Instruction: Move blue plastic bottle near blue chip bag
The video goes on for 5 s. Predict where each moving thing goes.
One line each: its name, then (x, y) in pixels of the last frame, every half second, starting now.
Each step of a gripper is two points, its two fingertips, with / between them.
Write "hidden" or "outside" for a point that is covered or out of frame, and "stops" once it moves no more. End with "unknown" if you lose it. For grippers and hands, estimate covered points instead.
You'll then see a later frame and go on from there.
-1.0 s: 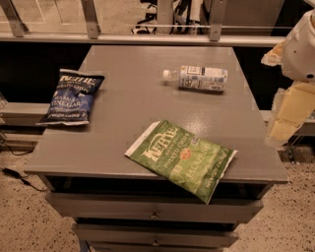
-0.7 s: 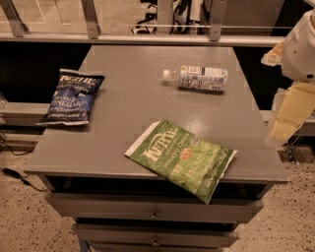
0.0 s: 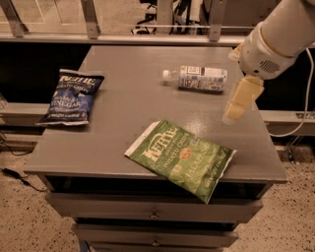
clear plastic bottle with blue label: (198, 78) (198, 78) (198, 78) (198, 78) (198, 78) (196, 75) (191, 72) (185, 69) (179, 65) (157, 61) (134, 57)
robot gripper with yellow fingers: (227, 121)/(230, 56) (209, 106)/(216, 48) (197, 94)/(208, 42) (193, 91)/(203, 47) (190, 91)/(199, 56) (189, 86)/(195, 62) (185, 83)/(190, 61) (180, 80)/(185, 58) (175, 77)/(180, 55) (153, 73)/(158, 51) (131, 69)/(136, 47)

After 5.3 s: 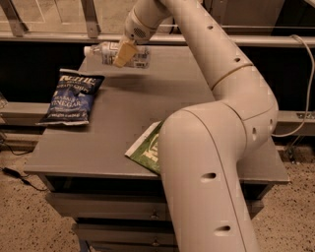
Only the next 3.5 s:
clear plastic bottle with blue label: (120, 55) (110, 65) (107, 70) stops
robot gripper with yellow fingers: (117, 66)/(122, 45) (108, 76)/(112, 54) (105, 81)/(109, 59) (107, 83)/(111, 59) (112, 83)/(117, 52) (118, 84)/(124, 46) (135, 81)/(141, 42) (150, 77)/(157, 40)

